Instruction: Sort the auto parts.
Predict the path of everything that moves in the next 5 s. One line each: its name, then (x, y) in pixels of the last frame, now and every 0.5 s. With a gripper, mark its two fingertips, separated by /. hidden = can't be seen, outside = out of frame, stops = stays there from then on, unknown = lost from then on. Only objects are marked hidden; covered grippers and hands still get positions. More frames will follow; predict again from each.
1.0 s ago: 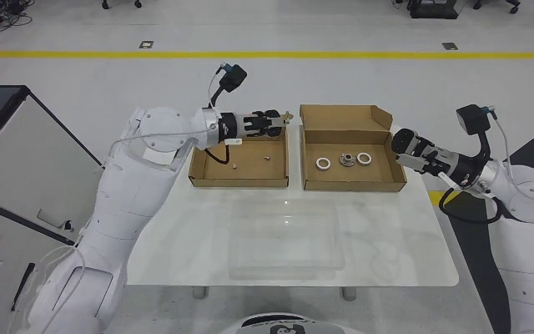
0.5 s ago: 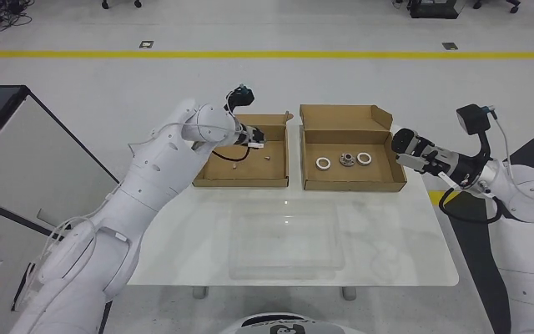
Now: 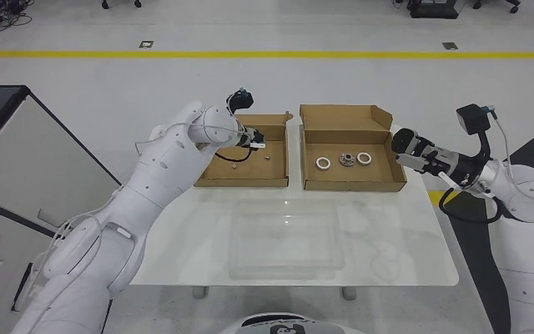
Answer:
left gripper: (258, 142)/(255, 139) (249, 149)/(247, 146) (241, 155)/(239, 153) (241, 155)/(239, 153) (243, 156)/(237, 152) (249, 155)/(235, 150) (261, 145)/(248, 139) (282, 138)/(279, 134) (266, 163)/(264, 159) (254, 184)/(251, 180) (254, 184)/(251, 180)

